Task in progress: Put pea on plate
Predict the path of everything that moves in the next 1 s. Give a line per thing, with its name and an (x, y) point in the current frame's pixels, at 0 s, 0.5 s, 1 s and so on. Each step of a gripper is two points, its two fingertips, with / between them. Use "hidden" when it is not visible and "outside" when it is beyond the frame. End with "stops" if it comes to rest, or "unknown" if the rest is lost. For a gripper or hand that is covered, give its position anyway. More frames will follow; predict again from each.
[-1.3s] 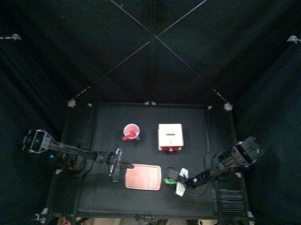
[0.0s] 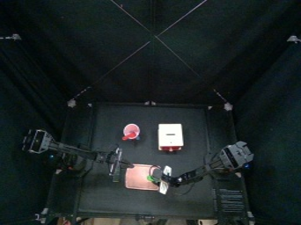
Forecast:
green pea pod: (153, 179) (148, 178) (145, 181)
right gripper: (153, 177)/(152, 182) (148, 176)/(147, 181) (146, 178)/(145, 183)

